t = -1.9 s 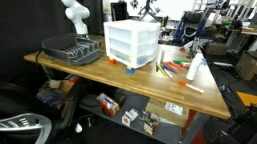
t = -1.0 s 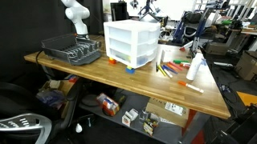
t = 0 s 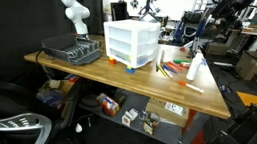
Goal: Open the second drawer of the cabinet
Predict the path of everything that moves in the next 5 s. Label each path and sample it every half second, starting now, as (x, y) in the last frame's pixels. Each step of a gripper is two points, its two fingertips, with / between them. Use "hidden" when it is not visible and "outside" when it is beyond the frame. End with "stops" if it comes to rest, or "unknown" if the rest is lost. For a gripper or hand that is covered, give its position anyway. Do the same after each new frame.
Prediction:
gripper: (214, 35)/(207, 29) (208, 35)/(201, 28) (185, 40)/(179, 29) (182, 40)/(175, 29) (174, 42)/(169, 29) (167, 45)/(164, 32) (166, 45)/(163, 32) (158, 50)/(158, 37) (155, 51)/(155, 38) (156, 52)/(156, 39) (154, 50)/(155, 37)

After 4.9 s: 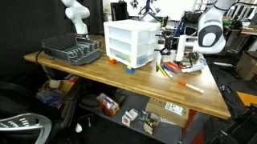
translucent white plastic drawer: (133, 44) (133, 44) (133, 44) (133, 44) (133, 44) (134, 44) (136, 44) (138, 45) (142, 46) (145, 47) (148, 48)
gripper: (155, 51)/(156, 37) (153, 52)/(153, 39) (150, 48)/(151, 41) (150, 45)/(150, 43) (150, 45)/(150, 43) (151, 45)/(151, 43) (154, 46)/(154, 43) (157, 46)/(157, 44) (162, 48)/(162, 45) (166, 49)/(166, 46) (170, 50)/(170, 48)

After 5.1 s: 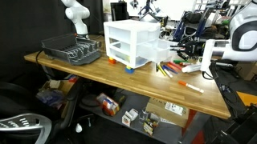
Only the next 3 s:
translucent white plastic drawer: (149, 48) (150, 49) (152, 50) stops
gripper: (171, 50)/(171, 48) (173, 51)/(173, 49) (175, 51)/(175, 48) (177, 52)/(177, 41) (188, 57)/(182, 41) (204, 61)/(193, 47) (204, 64)/(192, 51)

